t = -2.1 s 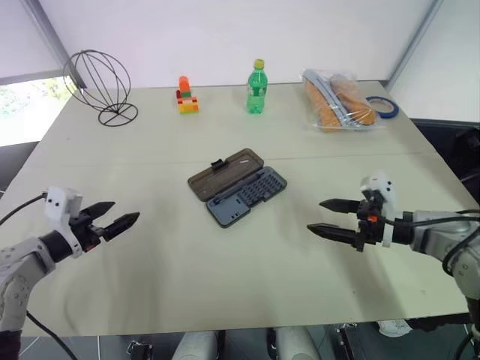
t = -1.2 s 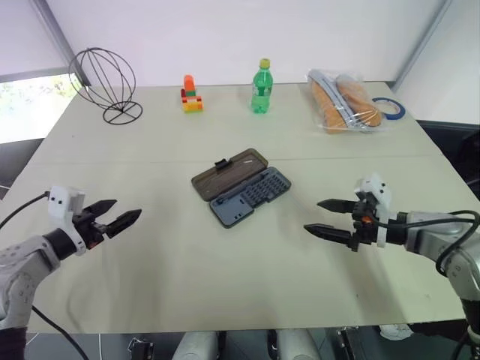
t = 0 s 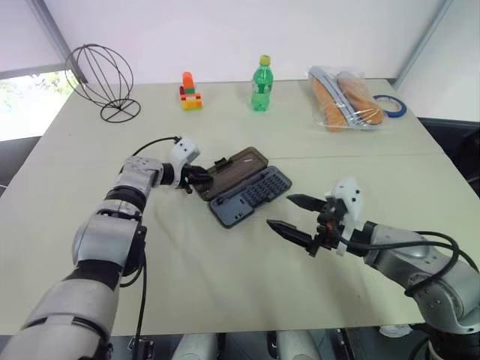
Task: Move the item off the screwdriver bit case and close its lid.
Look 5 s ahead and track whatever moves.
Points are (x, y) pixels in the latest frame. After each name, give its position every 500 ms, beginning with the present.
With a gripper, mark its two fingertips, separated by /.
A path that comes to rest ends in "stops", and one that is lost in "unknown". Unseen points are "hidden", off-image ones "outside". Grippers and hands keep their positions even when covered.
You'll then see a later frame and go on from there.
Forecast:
screwdriver bit case with translucent lid: (241, 187) (243, 197) (244, 212) (245, 215) (244, 217) (241, 216) (244, 215) (240, 216) (237, 218) (229, 223) (229, 214)
left gripper: (209, 173)/(213, 179) (210, 177)/(212, 181) (220, 178)/(221, 184) (220, 183)/(221, 189) (212, 174)/(215, 184) (192, 139)/(201, 156) (206, 222)/(207, 226) (213, 234)/(214, 237) stops
right gripper: (287, 196)/(266, 221) (293, 199)/(275, 225) (307, 213)/(293, 244) (304, 209)/(290, 240) (301, 205)/(287, 234) (297, 196)/(282, 223) (296, 163)/(277, 183) (285, 164)/(269, 185) (267, 173)/(258, 192) (260, 185)/(257, 195) (254, 174)/(252, 177)

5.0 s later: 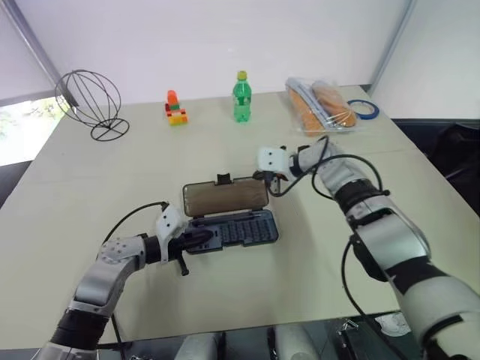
screwdriver bit case with translucent lid: (229, 214) (230, 213) (230, 215) (233, 214) (233, 215) (232, 219) (231, 225) (228, 225) (230, 223) (232, 220) (232, 219)
left gripper: (211, 233)/(213, 236) (204, 210)/(206, 213) (195, 184)/(197, 186) (203, 232)/(205, 234) (207, 226)/(208, 229) (206, 228)/(207, 230) (205, 230)/(207, 232) (206, 231)/(208, 233) (209, 238)/(211, 240) (210, 243)/(211, 245) (202, 226)/(204, 228)
right gripper: (254, 174)/(252, 177) (263, 168)/(261, 171) (269, 165)/(268, 168) (270, 169)/(269, 172) (261, 179)/(260, 191) (262, 180)/(259, 199) (260, 192)/(258, 202) (249, 193)/(250, 199) (246, 186)/(249, 192) (247, 181)/(250, 187) (249, 179)/(252, 184)

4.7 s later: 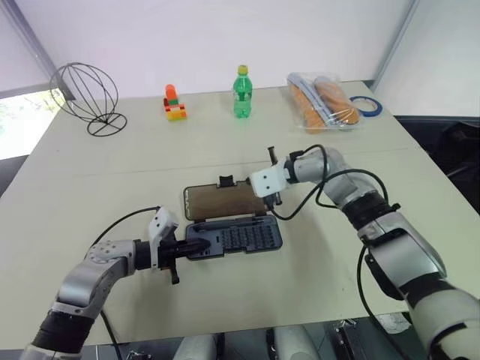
screwdriver bit case with translucent lid: (231, 219) (233, 218) (235, 219) (237, 219) (241, 222) (244, 227) (245, 229) (244, 230) (242, 230) (245, 232) (249, 232)
left gripper: (209, 242)/(211, 245) (197, 214)/(199, 218) (175, 193)/(176, 196) (198, 191)/(201, 194) (212, 179)/(214, 181) (216, 158)/(218, 160) (228, 171)/(229, 174) (237, 191)/(236, 193) (245, 211)/(243, 213) (245, 211)/(243, 214) (248, 207)/(246, 210)
right gripper: (247, 180)/(250, 185) (250, 178)/(253, 183) (250, 178)/(253, 182) (256, 154)/(254, 181) (262, 148)/(254, 179) (250, 216)/(247, 230) (241, 249)/(242, 254) (235, 249)/(236, 254) (229, 250)/(230, 255) (239, 246)/(241, 251) (262, 240)/(263, 246)

